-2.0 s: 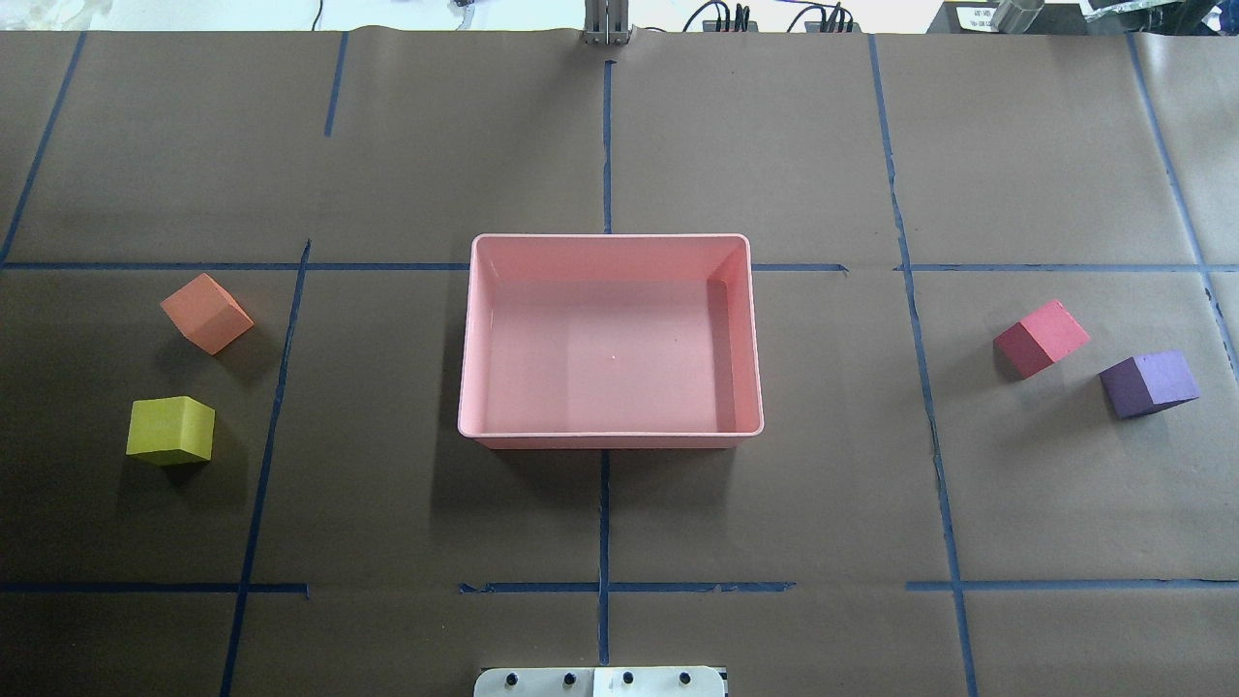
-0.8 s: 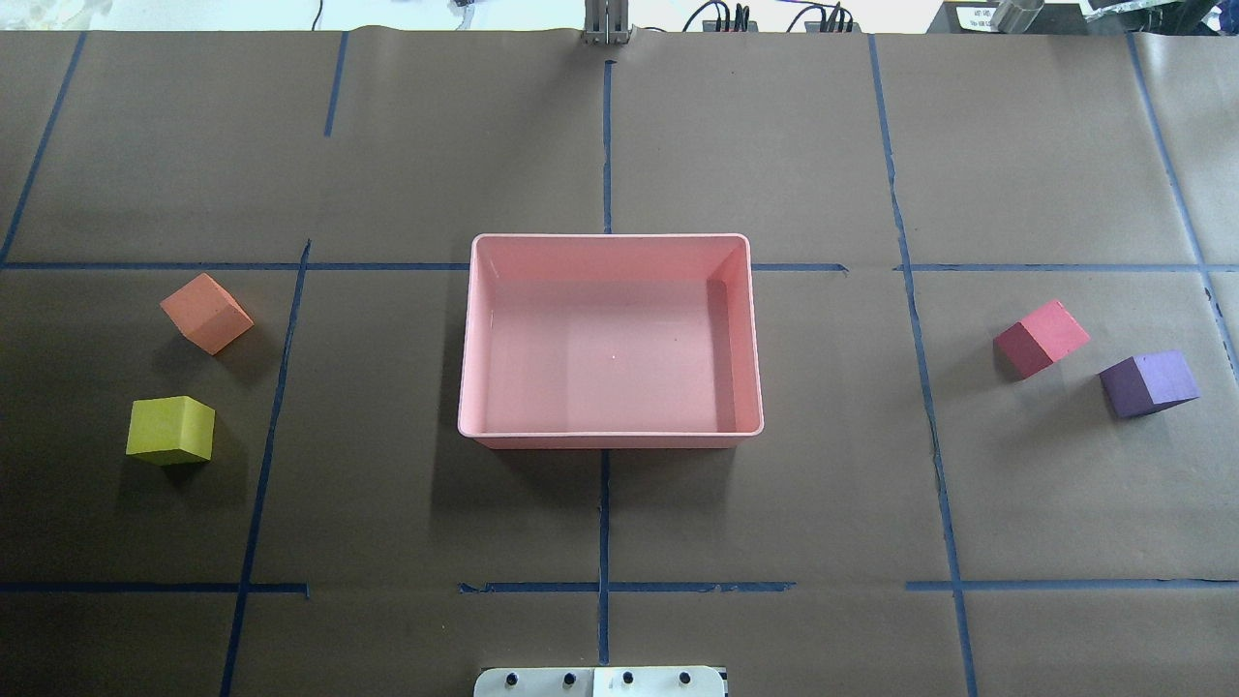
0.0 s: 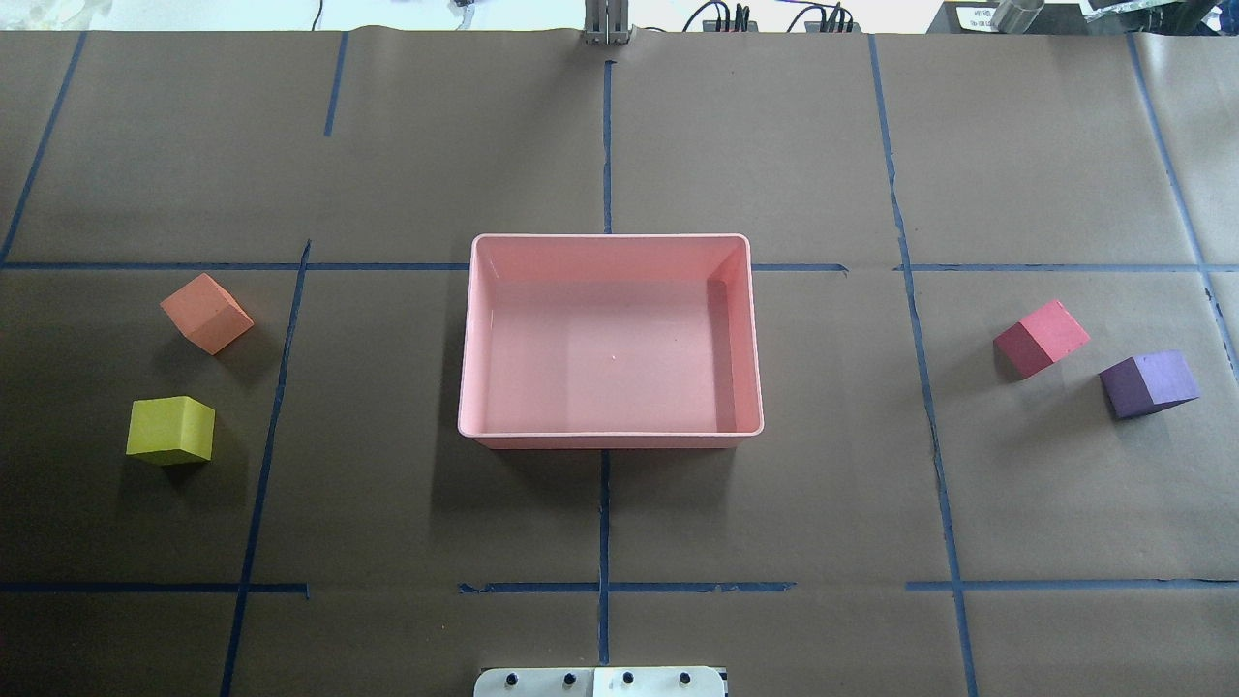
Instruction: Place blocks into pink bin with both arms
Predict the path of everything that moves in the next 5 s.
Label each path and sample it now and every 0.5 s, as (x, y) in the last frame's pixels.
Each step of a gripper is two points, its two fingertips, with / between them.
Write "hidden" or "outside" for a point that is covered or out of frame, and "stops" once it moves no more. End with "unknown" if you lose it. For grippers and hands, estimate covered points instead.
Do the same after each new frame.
purple block: (1150, 383) (1150, 383) (1150, 383) (1150, 383) (1150, 383) (1150, 383) (1095, 363) (933, 356) (793, 355) (690, 352) (621, 350)
red block: (1042, 339) (1042, 339) (1042, 339) (1042, 339) (1042, 339) (1042, 339) (1015, 332) (1003, 333) stops
robot's left gripper: outside outside outside outside outside outside outside outside outside outside outside/(32, 365)
robot's right gripper: outside (1219, 380)/outside (1137, 358)/(1204, 343) (1128, 372)/(1191, 357) (1127, 384)/(1190, 368) (1118, 395)/(1175, 380) (1085, 369)/(1123, 357) (908, 353)/(948, 350) (692, 344)/(736, 351) (599, 339)/(662, 351) (604, 337)/(677, 352)

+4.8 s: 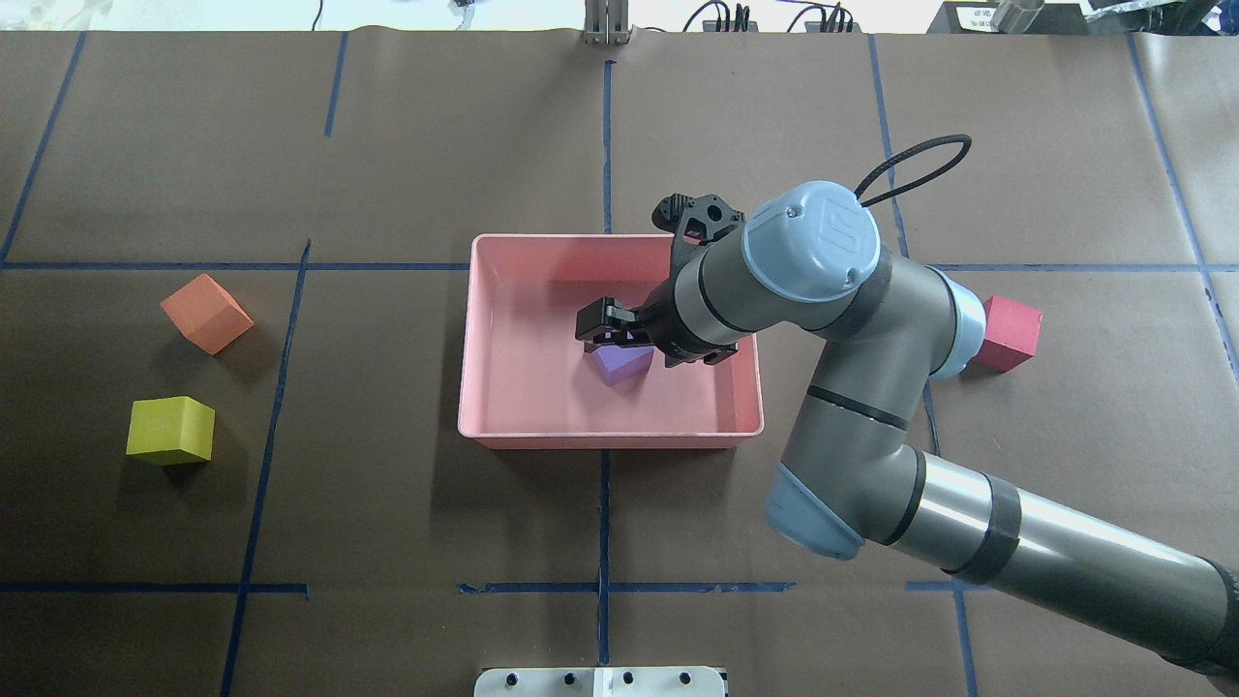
yellow block: (170, 430) (170, 430) (170, 431) (170, 432) (173, 436) (174, 438) (186, 435) (259, 401) (430, 365) (536, 345) (521, 354)
robot's left gripper: outside (100, 395)/(170, 369) (151, 411)/(219, 387) (139, 407)/(210, 386) (123, 408)/(195, 389) (130, 433)/(203, 417) (148, 439)/(209, 425) (246, 399)/(285, 387) (452, 330)/(488, 308) (515, 347)/(572, 315) (506, 343)/(573, 304)
robot's right gripper: (593, 344)/(666, 357) (652, 323)/(724, 339) (689, 320)/(761, 336) (690, 320)/(762, 336) (690, 321)/(762, 337) (692, 321)/(764, 338) (703, 324)/(775, 341) (795, 304)/(866, 318) (929, 282)/(1001, 282) (982, 284)/(1055, 284) (992, 311)/(1063, 324)

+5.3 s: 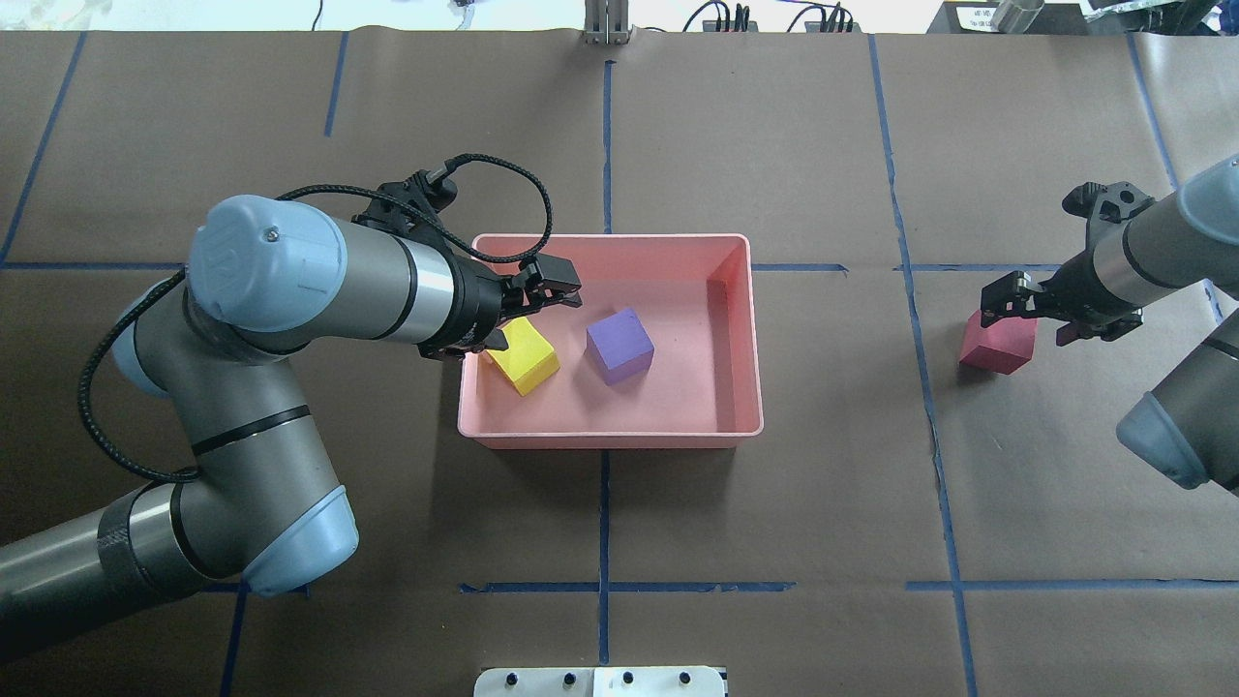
red block: (999, 337) (999, 337) (999, 337) (997, 337) (989, 339) (919, 307) (774, 281) (695, 358) stops
robot's left gripper: (506, 339)/(573, 299) (506, 337)/(572, 297) (505, 334)/(572, 294) (500, 330)/(566, 290) (383, 325)/(451, 294) (238, 328)/(311, 307) (181, 321)/(256, 295) (152, 313)/(224, 280) (166, 317)/(228, 271) (171, 325)/(231, 281) (173, 334)/(232, 291)
robot's right gripper: (985, 321)/(1055, 337) (977, 318)/(1046, 338) (968, 312)/(1036, 332) (968, 321)/(1037, 340) (961, 334)/(1016, 348) (910, 292)/(955, 303) (751, 277)/(796, 290) (666, 336)/(734, 348) (660, 350)/(735, 361) (664, 348)/(739, 359) (673, 341)/(749, 353)

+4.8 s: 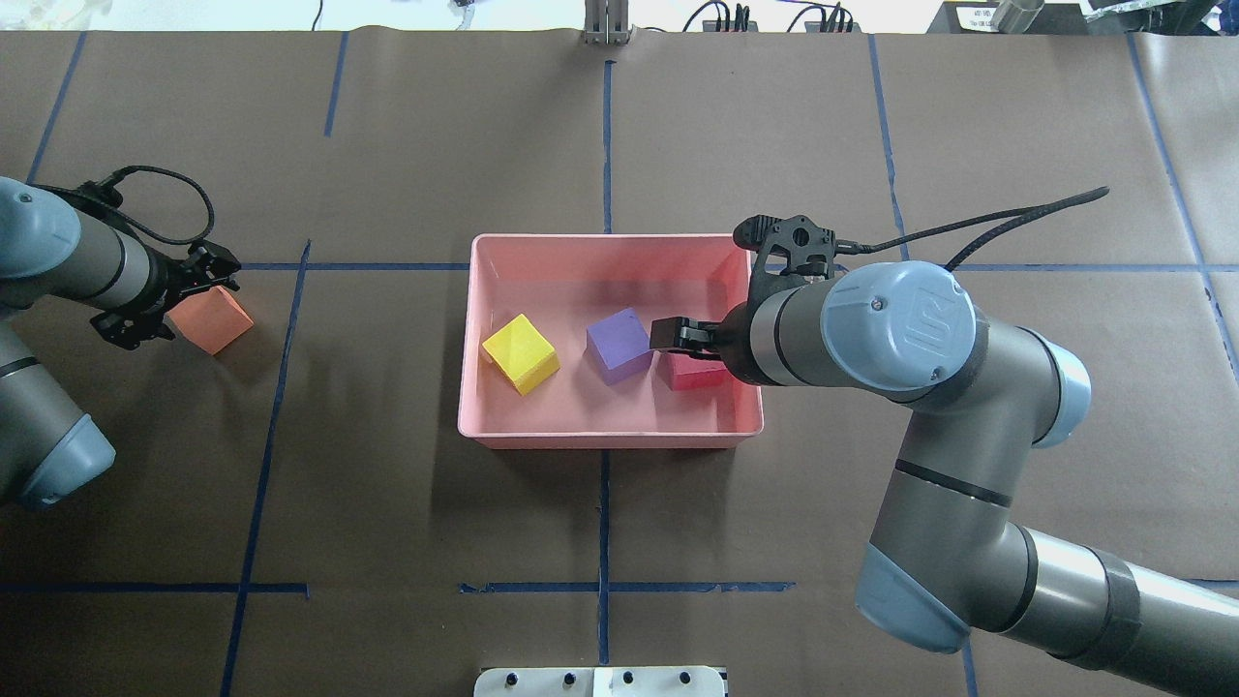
orange block: (209, 316) (211, 316) (312, 281) (443, 253) (500, 309) (558, 365) (577, 383) stops
robot's left gripper: (171, 332)/(231, 288) (189, 331)/(237, 296) (288, 294)/(323, 265) (464, 267)/(499, 226) (517, 353)/(576, 292) (466, 357)/(526, 300) (256, 380)/(328, 352) (4, 339)/(87, 344) outside outside outside
robot's right gripper: (666, 343)/(741, 355) (738, 328)/(815, 343) (858, 287)/(936, 304) (905, 275)/(983, 291) (909, 274)/(987, 290) (927, 276)/(1005, 289) (1060, 268)/(1138, 268) (1199, 259)/outside outside outside outside

